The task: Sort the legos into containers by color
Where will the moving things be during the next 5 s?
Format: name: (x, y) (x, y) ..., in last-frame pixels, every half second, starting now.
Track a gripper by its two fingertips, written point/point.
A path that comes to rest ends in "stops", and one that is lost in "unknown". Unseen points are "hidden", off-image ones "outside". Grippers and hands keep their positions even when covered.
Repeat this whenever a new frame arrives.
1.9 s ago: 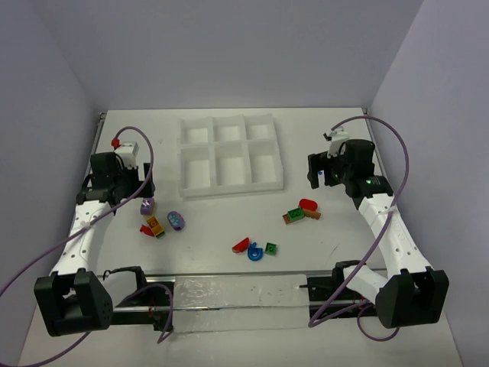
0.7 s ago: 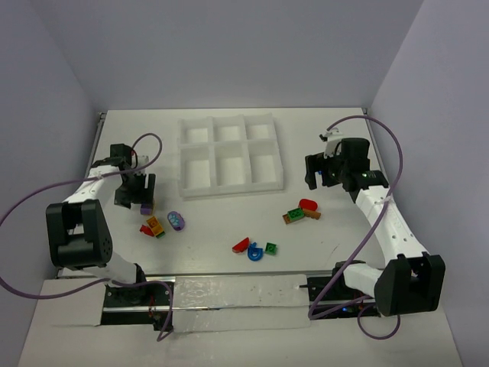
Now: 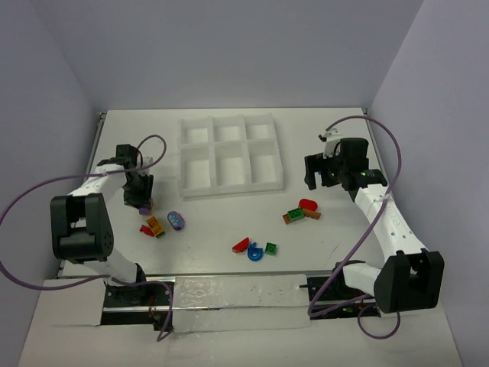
purple rounded brick: (145, 207) (145, 206) (165, 165) (199, 178) (206, 186) (206, 187) (187, 171) (177, 133) (184, 121) (190, 118) (195, 121)
yellow brick with black stripes: (150, 206) (151, 205) (171, 167) (206, 180) (212, 188) (213, 188) (229, 177) (248, 142) hidden hidden hidden
robot's left gripper: (141, 208)/(150, 208) (143, 206)/(151, 206) (161, 160)/(167, 163) (198, 178)/(199, 185) (205, 186)/(205, 193) (206, 187)/(206, 194) (190, 173)/(191, 179) (172, 127)/(178, 130) (182, 117)/(189, 118) (187, 120)/(193, 121) (192, 123)/(199, 123)
robot's right gripper: (305, 180)/(329, 173) (302, 179)/(324, 171) (279, 165)/(295, 151) (229, 181)/(235, 162) (214, 193)/(215, 172) (211, 194)/(211, 185) (225, 185)/(225, 177) (246, 134)/(252, 128) (256, 110)/(264, 106) (254, 116)/(262, 113) (253, 125)/(261, 122)

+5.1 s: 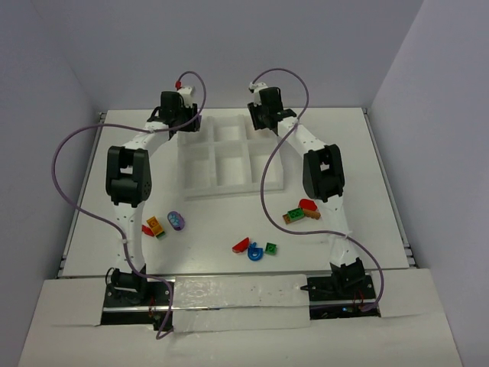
purple rounded brick: (196, 122) (199, 135) stops
purple oval brick with blue print: (176, 221) (176, 221) (176, 221) (176, 221) (176, 221) hidden hidden (212, 163) hidden hidden (190, 135)
robot's left gripper: (192, 125)/(200, 126) (189, 118)/(204, 120) (173, 129)/(184, 146) (181, 216)/(176, 235) (182, 211)/(173, 230) (183, 217)/(173, 232) (183, 217)/(175, 228) (210, 136)/(216, 148) (192, 110)/(204, 112) (190, 119)/(201, 121) (186, 112)/(207, 117)
robot's right gripper: (253, 124)/(261, 121) (248, 126)/(264, 120) (247, 108)/(270, 99) (265, 126)/(288, 117) (271, 138)/(293, 131) (271, 140)/(292, 132) (271, 140)/(293, 133) (270, 140)/(292, 133) (270, 142)/(291, 135) stops

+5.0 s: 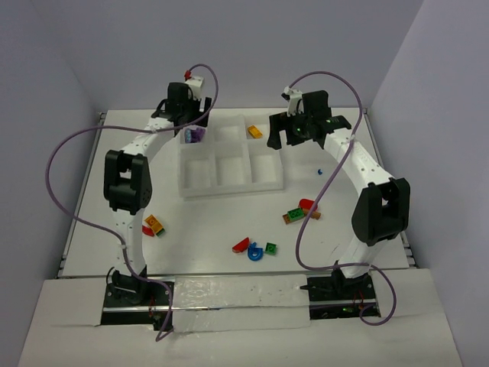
yellow oval brick with orange print: (154, 224) (154, 224) hidden hidden hidden (183, 183) (202, 168) (207, 171) (205, 169) (197, 162) (192, 143)
green flat plate: (157, 228) (157, 228) (157, 228) hidden hidden (190, 183) (210, 170) (216, 174) (222, 175) (232, 174) hidden
robot's left gripper: (186, 112)/(207, 117) (157, 160)/(162, 183) (160, 216)/(150, 237) (160, 211)/(152, 228) (160, 216)/(156, 224) (183, 177)/(183, 185) (201, 164)/(202, 169) (207, 168)/(207, 173) (210, 170)/(209, 175) (199, 162)/(200, 167) (193, 142)/(197, 147)
robot's right gripper: (268, 144)/(289, 137) (268, 147)/(289, 140) (267, 155)/(287, 148) (267, 156)/(287, 149) (266, 158)/(286, 150) (259, 159)/(274, 148) (229, 179)/(235, 160) (218, 185)/(218, 168) (215, 181)/(215, 175) (225, 179)/(225, 173) (255, 171)/(260, 166)

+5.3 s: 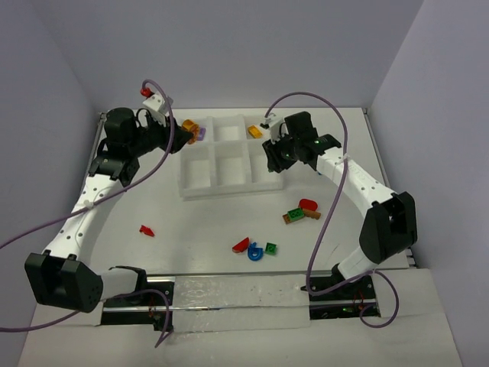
yellow brick with black stripes: (254, 132) (254, 132) (254, 132) (254, 132) (257, 132) (262, 131) stops
yellow oval brick with orange print: (190, 131) (216, 123) (239, 118) (248, 113) (253, 127) (254, 134) (254, 134) (254, 134) (254, 134) hidden hidden
green brick: (296, 214) (296, 214) (296, 214) (296, 214) (296, 214) (296, 214) (296, 214) (296, 214) hidden (262, 166) (245, 152)
brown flat plate: (292, 217) (292, 217) (292, 217) (292, 217) (292, 217) (292, 217) (292, 217) (292, 217) hidden (258, 164) (241, 150)
robot's left gripper: (186, 129)/(193, 133) (212, 120)/(217, 125) (236, 117)/(241, 121) (246, 112)/(251, 115) (252, 116)/(257, 119) (251, 107)/(261, 114) (203, 67)/(215, 72) (198, 100)/(211, 105) (197, 101)/(210, 106) (208, 131)/(213, 138) (216, 126)/(222, 129)
robot's right gripper: (269, 166)/(276, 161) (264, 160)/(272, 156) (259, 163)/(270, 157) (258, 163)/(278, 151) (287, 160)/(308, 149) (299, 187)/(312, 170) (281, 208)/(282, 189) (291, 222)/(291, 203) (295, 221)/(294, 212) (262, 172)/(263, 162) (239, 154)/(245, 146)

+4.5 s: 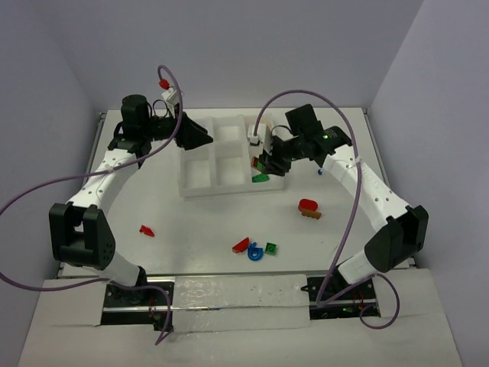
green brick: (262, 166) (245, 152) (235, 147) (233, 147) (243, 145) hidden hidden (261, 161) stops
brown flat plate: (258, 164) (241, 150) (232, 145) (230, 145) (223, 140) (218, 123) (220, 115) (221, 116) (228, 126) (231, 131) (231, 131)
robot's left gripper: (208, 131)/(213, 138) (216, 126)/(222, 129) (225, 136)/(231, 137) (229, 137)/(230, 137) (222, 134)/(222, 134) (213, 112)/(214, 112) (217, 108)/(218, 108) (218, 111)/(219, 112) (222, 115)/(222, 115) (220, 116)/(230, 119) (213, 93)/(227, 99)
robot's right gripper: (262, 172)/(263, 162) (239, 154)/(245, 146) (232, 153)/(238, 144) (231, 153)/(237, 144) (235, 149)/(242, 141) (263, 149)/(270, 143) (260, 163)/(267, 158) (255, 169)/(270, 155) (261, 149)/(279, 133) (296, 184)/(313, 169) (312, 214)/(323, 197)

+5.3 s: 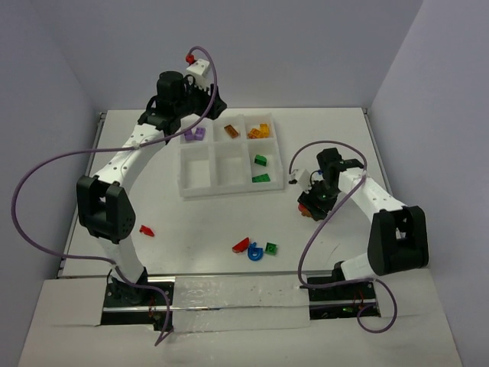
red oval brick: (308, 205) (307, 205) (302, 184) hidden hidden hidden hidden (230, 143) (201, 145) (181, 150) (184, 161)
brown flat plate: (311, 214) (308, 213) (303, 193) hidden hidden hidden hidden hidden hidden hidden (219, 137)
robot's left gripper: (213, 99)/(227, 105) (214, 101)/(227, 107) (221, 109)/(232, 115) (232, 123)/(239, 127) (238, 145)/(244, 148) (239, 153)/(243, 154) (241, 153)/(243, 153) (230, 120)/(233, 120) (175, 106)/(181, 106) (173, 151)/(179, 152) (183, 161)/(189, 163)
robot's right gripper: (315, 220)/(321, 208) (314, 220)/(315, 216) (308, 196)/(309, 192) (272, 180)/(272, 176) (260, 173)/(260, 169) (254, 170)/(254, 166) (254, 170)/(254, 166) (253, 177)/(253, 173) (232, 143)/(233, 139) (223, 137)/(225, 135) (216, 139)/(229, 127)

